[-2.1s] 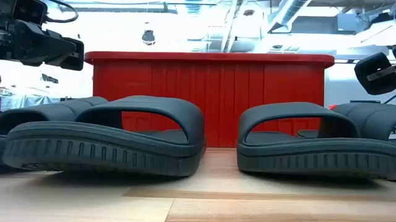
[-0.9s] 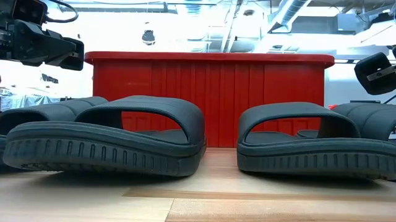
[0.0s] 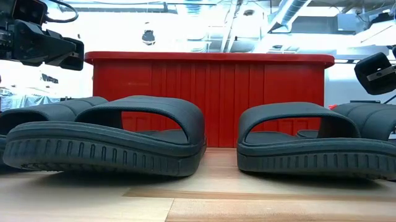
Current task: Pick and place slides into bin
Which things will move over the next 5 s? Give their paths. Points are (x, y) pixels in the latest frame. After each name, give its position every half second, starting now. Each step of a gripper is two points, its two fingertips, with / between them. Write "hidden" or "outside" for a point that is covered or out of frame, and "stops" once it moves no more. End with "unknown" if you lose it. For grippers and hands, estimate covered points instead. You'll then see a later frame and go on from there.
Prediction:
robot's left gripper: (72, 49)/(72, 49) (72, 49)/(72, 49) (72, 49)/(72, 49) (74, 49)/(74, 49) (68, 24)/(68, 24) outside outside (8, 27)/outside outside outside outside

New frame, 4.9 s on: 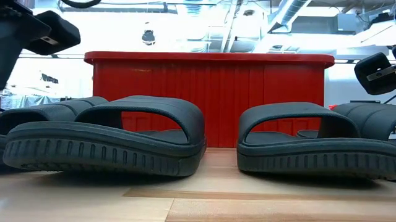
black slide sandal: (53, 134) (55, 131) (53, 129) (44, 126) (32, 113) (22, 100) (26, 71) (43, 26) (91, 9) (148, 6) hidden

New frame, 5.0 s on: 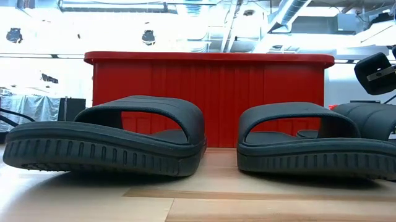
black slide sandal: hidden (158, 5) (159, 12) (156, 37) hidden hidden hidden hidden hidden hidden hidden
robot's left gripper: outside outside outside (145, 9)/(145, 9) (149, 50)/(149, 50) (148, 80)/(148, 80) (144, 94)/(144, 94) (143, 94)/(143, 94) (142, 94)/(141, 94) stops

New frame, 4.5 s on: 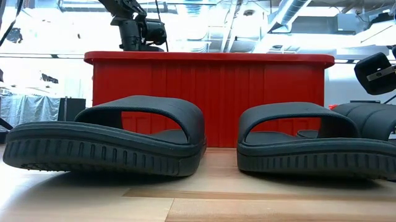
robot's left gripper: (143, 94)/(141, 94) (144, 94)/(140, 94) (143, 90)/(140, 91) (159, 62)/(157, 62) (159, 28)/(152, 25) outside outside outside (75, 1)/outside (83, 41)/(26, 8) (52, 104)/outside

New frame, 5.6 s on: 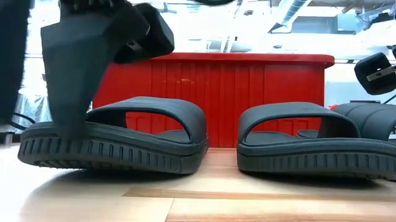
black slide sandal: (120, 139) (120, 139) (120, 139) (120, 140) (119, 142) (119, 144) (120, 143) (115, 140) (87, 122) (92, 64) (183, 19)
robot's left gripper: (58, 133)/outside (67, 112)/(6, 105) (98, 118)/(61, 116) (96, 118)/(57, 115) (94, 146)/(52, 149) (83, 212)/outside (77, 216)/(73, 218) outside outside outside outside

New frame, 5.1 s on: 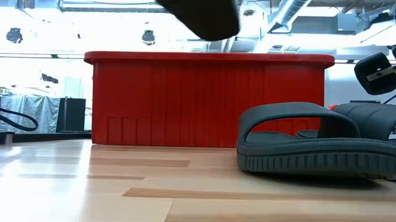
black slide sandal: (201, 10) (211, 8) (206, 30) hidden hidden hidden hidden hidden hidden hidden hidden
robot's left gripper: outside outside (190, 6)/(190, 6) (184, 31)/(184, 31) (187, 67)/(187, 67) (180, 91)/(180, 91) (176, 101)/(176, 101) (175, 105)/(175, 105) stops

